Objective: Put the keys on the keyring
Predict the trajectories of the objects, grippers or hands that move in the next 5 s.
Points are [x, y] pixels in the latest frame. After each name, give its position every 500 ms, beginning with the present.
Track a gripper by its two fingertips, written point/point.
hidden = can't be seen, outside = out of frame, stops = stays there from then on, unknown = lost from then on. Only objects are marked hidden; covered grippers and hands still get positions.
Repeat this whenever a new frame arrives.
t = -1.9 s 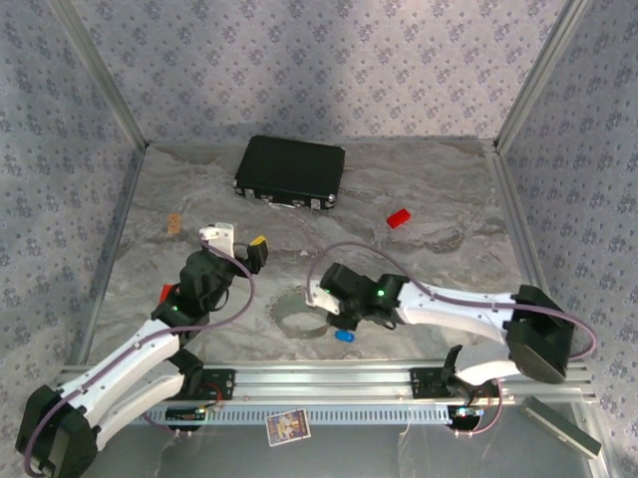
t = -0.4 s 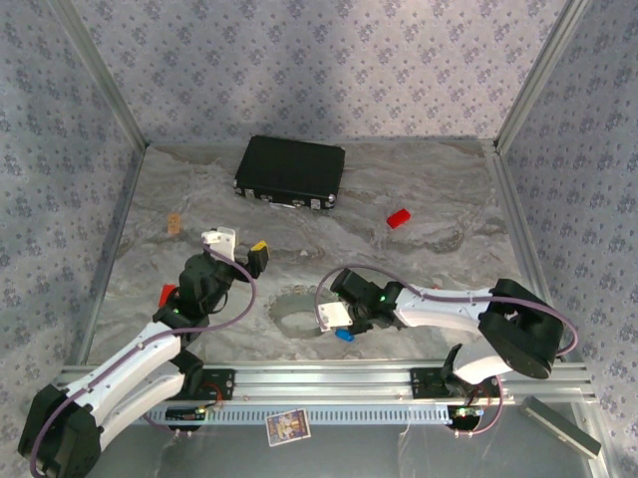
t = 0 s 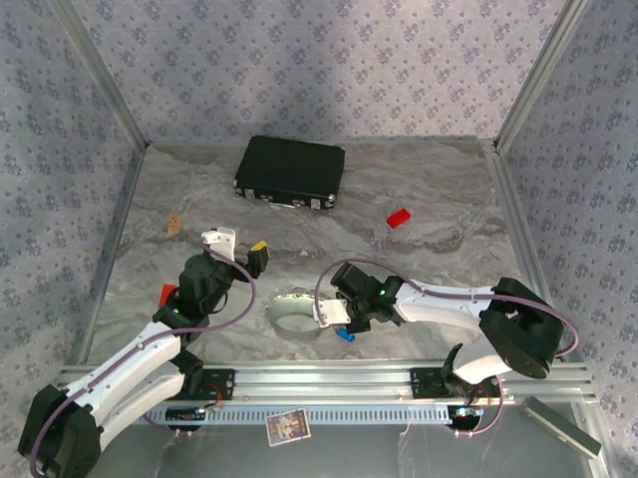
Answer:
large metal keyring plate: [297, 316] [297, 316] [296, 315] [296, 315] [296, 315] [296, 315] [296, 314] [296, 311] [297, 298] [296, 291] [298, 288]
key with blue tag: [343, 334] [343, 334] [343, 333] [343, 333] [343, 333] [343, 333] [343, 332] [341, 331] hidden [313, 296] [314, 295]
robot's left gripper: [233, 236]/[262, 243] [233, 236]/[262, 242] [233, 236]/[262, 243] [233, 236]/[261, 242] [233, 236]/[261, 242] [233, 236]/[261, 242] [232, 236]/[261, 242] [238, 237]/[264, 244] [282, 255]/[294, 267] [309, 266]/[313, 278] [313, 277]/[316, 286]
robot's right gripper: [339, 318]/[338, 317] [340, 323]/[338, 316] [335, 319]/[334, 309] [335, 322]/[333, 311] [338, 322]/[336, 311] [337, 317]/[335, 310] [335, 314]/[335, 313] [333, 305]/[333, 305] [330, 289]/[330, 289] [324, 279]/[324, 278] [322, 278]/[322, 278]

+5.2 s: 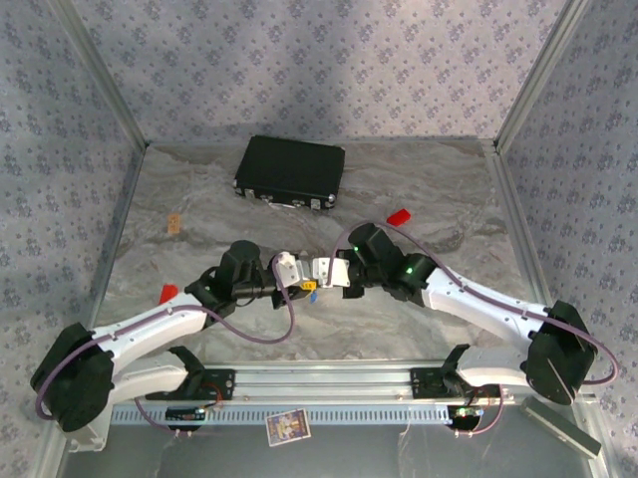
large metal keyring plate: [298, 287] [298, 291] [301, 295] [303, 300] [306, 302] [307, 303] [308, 302] [310, 301] [312, 300] [316, 298] [320, 297]
robot's left gripper: [314, 276]/[316, 284] [306, 266]/[310, 275] [303, 268]/[305, 278] [310, 276]/[311, 284] [311, 274]/[312, 279] [311, 272]/[311, 272] [311, 273]/[311, 273] [312, 274]/[312, 274] stops
robot's right gripper: [323, 276]/[323, 276] [322, 275]/[322, 275] [323, 278]/[323, 278] [317, 275]/[317, 274] [314, 274]/[314, 274] [319, 273]/[319, 262] [326, 276]/[326, 272] [320, 282]/[321, 273] stops

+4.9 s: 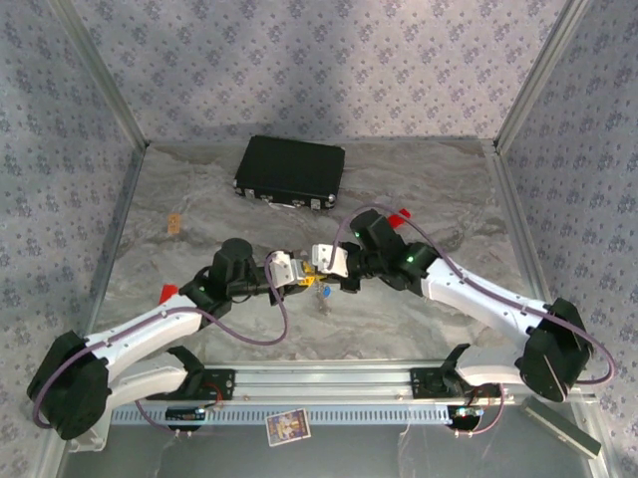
key with blue tag: [326, 290] [323, 290] [323, 294] [324, 293] [315, 302] [321, 298] [325, 291] [324, 297] [321, 296] [327, 295] [326, 294]

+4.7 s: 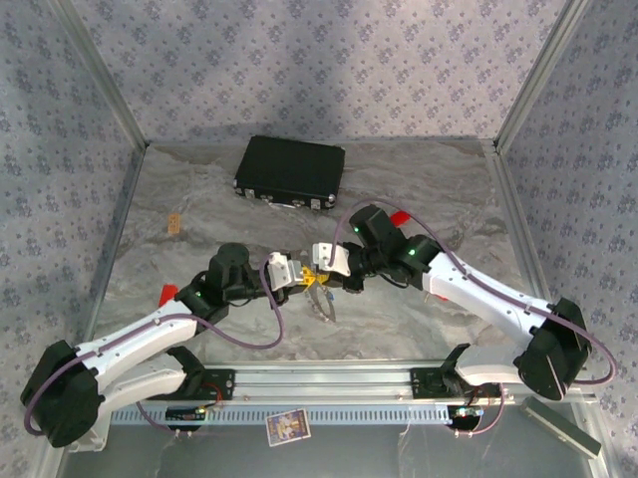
large metal keyring plate: [320, 300] [317, 299] [314, 299] [311, 299] [307, 298] [315, 301] [314, 300] [314, 299] [324, 297] [317, 300] [317, 300]
key with blue tag: [329, 295] [324, 294] [320, 293] [315, 293] [314, 295] [322, 293] [320, 292] [322, 295] [329, 297] [318, 297] [324, 300]

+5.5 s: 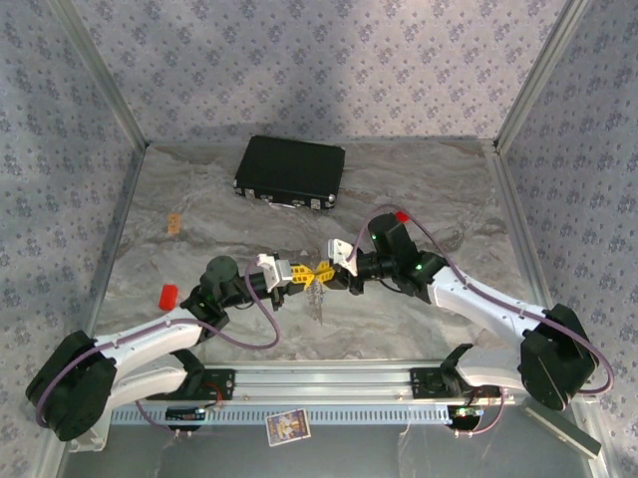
robot's right gripper: [317, 278]/[317, 274] [317, 277]/[317, 276] [318, 280]/[318, 275] [347, 266]/[353, 258] [412, 270]/[424, 272] [435, 280]/[444, 286] [431, 281]/[438, 286] [432, 283]/[436, 285] [432, 282]/[434, 284] [432, 284]/[433, 284] [425, 273]/[425, 273]

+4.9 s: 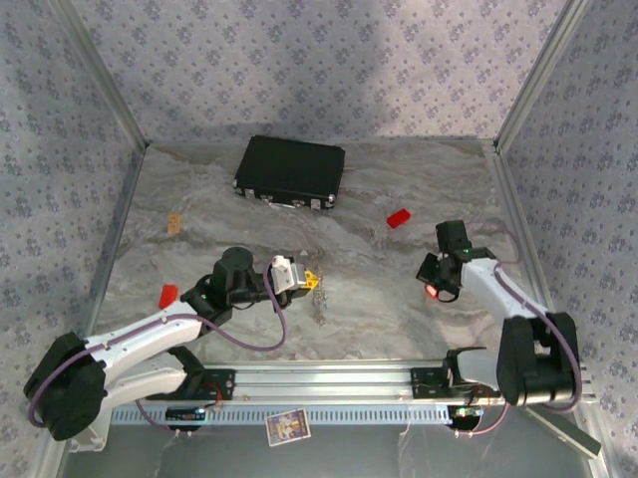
large metal keyring plate: [319, 301] [321, 298] [324, 295] [324, 294] [322, 295] [323, 293] [323, 292] [322, 291] [323, 288] [324, 285] [325, 282]
key with blue tag: [325, 303] [327, 297] [330, 291] [330, 293] [328, 294] [330, 294] [329, 292] [328, 291] [329, 288] [330, 285] [331, 282]
key with red tag: [432, 291] [393, 284] [354, 278] [337, 277] [329, 277] [326, 277] [326, 276] [327, 277] [328, 275] [329, 272] [328, 268]
robot's left gripper: [317, 281]/[317, 281] [316, 274]/[316, 274] [319, 267]/[319, 267] [319, 270]/[319, 270] [320, 271]/[320, 271] [320, 271]/[320, 271] [319, 270]/[320, 270] [320, 267]/[320, 267] [319, 264]/[319, 264] stops
robot's right gripper: [429, 279]/[429, 279] [385, 261]/[385, 261] [351, 266]/[351, 265] [337, 270]/[337, 270] [327, 268]/[328, 268] [325, 265]/[325, 265] [324, 264]/[324, 264] [326, 260]/[326, 259] [327, 258]/[327, 258] [326, 257]/[326, 257] [324, 251]/[324, 251]

